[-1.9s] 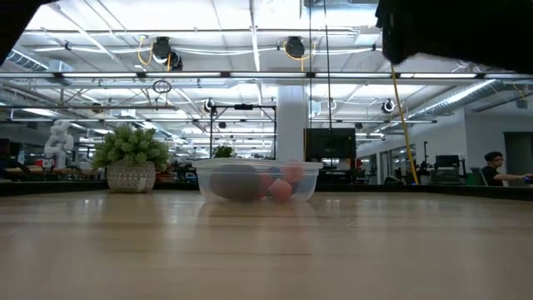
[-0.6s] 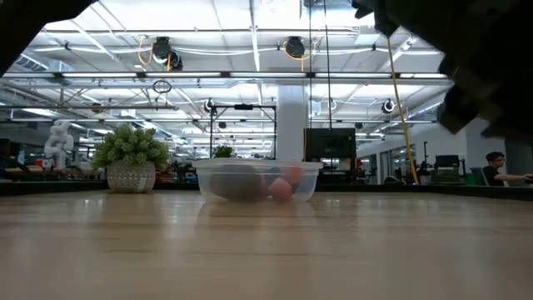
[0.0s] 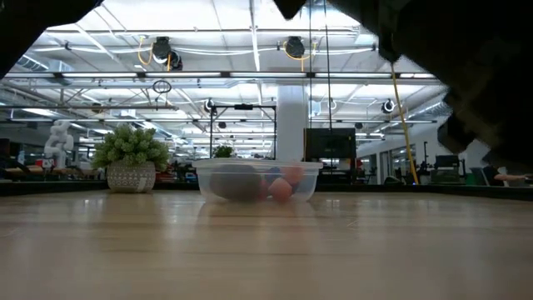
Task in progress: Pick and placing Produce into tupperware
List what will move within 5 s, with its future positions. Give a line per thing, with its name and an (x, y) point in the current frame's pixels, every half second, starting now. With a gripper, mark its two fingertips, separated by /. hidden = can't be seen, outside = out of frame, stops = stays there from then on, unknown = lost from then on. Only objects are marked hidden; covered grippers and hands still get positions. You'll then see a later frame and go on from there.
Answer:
red strawberry: hidden hidden hidden hidden (330, 154) (274, 125) (252, 40) (244, 54) (239, 76) (248, 123) (252, 146)
robot's left gripper: outside outside outside outside (311, 158)/(308, 166) (271, 147)/(261, 157) (248, 33)/(241, 27) (220, 24)/(216, 16) (239, 85)/(236, 80) (251, 132)/(248, 127) (256, 152)/(254, 147)
robot's right gripper: (354, 13)/(357, 23) (352, 11)/(355, 21) (352, 10)/(355, 21) (353, 11)/(356, 21) (356, 13)/(359, 23) (359, 15)/(361, 25) (364, 13)/(367, 23) (369, 3)/(371, 14) stops

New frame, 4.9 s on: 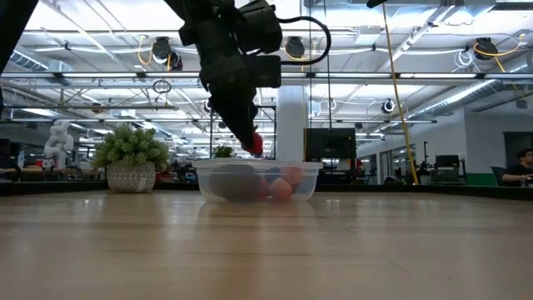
red strawberry: (252, 144) (253, 153) (254, 161) (255, 172) (257, 180) stops
robot's left gripper: (254, 151)/(251, 147) (257, 164)/(256, 161) (255, 169)/(255, 166) (257, 173)/(257, 171) (257, 173)/(259, 170) (256, 51)/(255, 33) outside outside (96, 14)/outside (110, 30)/outside (126, 50)/(121, 31)
robot's right gripper: (370, 3)/(371, 14) (370, 3)/(371, 14) (370, 3)/(371, 13) (369, 3)/(371, 13) (369, 3)/(371, 13) (370, 2)/(370, 12) outside outside outside outside (420, 14)/(414, 27)

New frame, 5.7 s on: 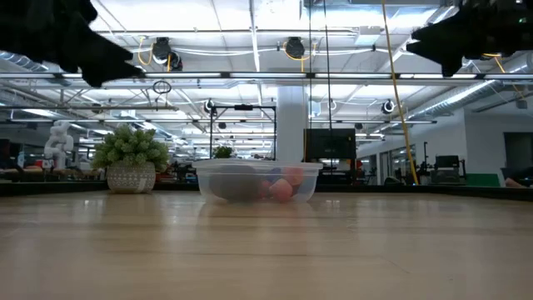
robot's left gripper: (142, 69)/(132, 54) (146, 95)/(135, 79) (146, 117)/(139, 106) (152, 98)/(145, 83) (151, 104)/(145, 88) (152, 97)/(147, 76) (150, 97)/(145, 71) stops
robot's right gripper: (416, 42)/(411, 53) (405, 69)/(400, 79) (400, 80)/(398, 88) (411, 64)/(406, 74) (414, 67)/(409, 77) (412, 75)/(407, 86) (411, 94)/(406, 106) (467, 63)/(442, 75) stops

